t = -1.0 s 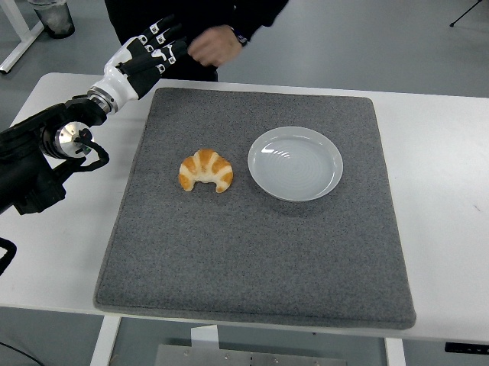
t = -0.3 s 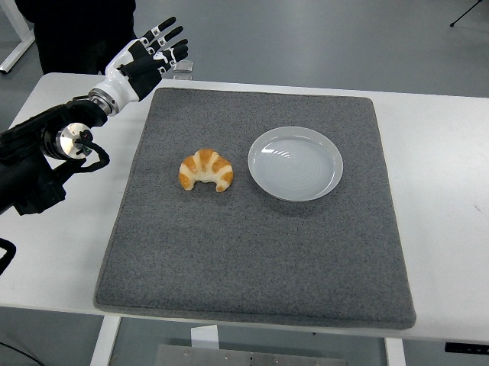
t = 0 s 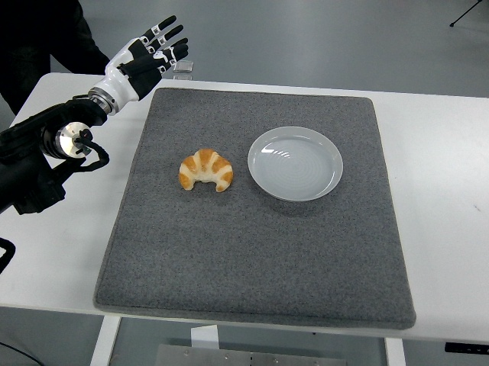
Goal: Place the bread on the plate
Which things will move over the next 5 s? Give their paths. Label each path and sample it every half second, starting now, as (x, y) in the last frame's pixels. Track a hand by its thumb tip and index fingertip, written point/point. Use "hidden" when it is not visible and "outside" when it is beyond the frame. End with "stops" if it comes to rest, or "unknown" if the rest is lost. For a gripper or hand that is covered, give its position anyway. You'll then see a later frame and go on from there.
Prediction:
croissant: (206, 169) (206, 169) (206, 169) (206, 169) (206, 169) (206, 169) (206, 169) (206, 168) (205, 163) (181, 139) (169, 87)
black and white robot hand: (186, 48)/(175, 18) (189, 48)/(178, 17) (184, 28)/(173, 0) (188, 115)/(206, 48) (186, 170)/(214, 110) (208, 185)/(229, 130) (214, 187)/(233, 136) (213, 184)/(229, 147) (213, 174)/(226, 152) (189, 149)/(200, 128) (177, 98)/(189, 76)

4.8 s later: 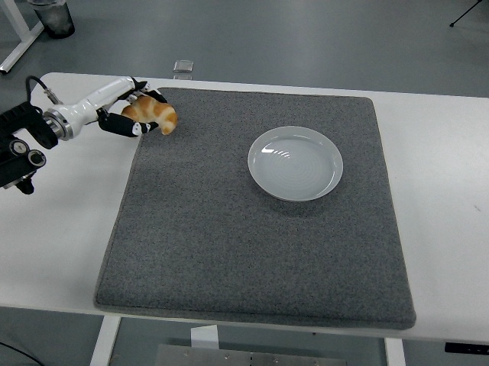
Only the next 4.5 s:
croissant: (149, 114) (200, 43) (261, 69) (294, 130) (291, 153) (285, 154) (286, 156) stops
black and white robot hand: (157, 124)/(167, 103) (209, 57)/(226, 32) (268, 84)/(288, 61) (300, 141)/(318, 123) (298, 163)/(314, 146) (292, 165)/(307, 147) (292, 169)/(310, 143) (293, 174)/(314, 135) (297, 148)/(312, 89) (265, 63)/(261, 11)

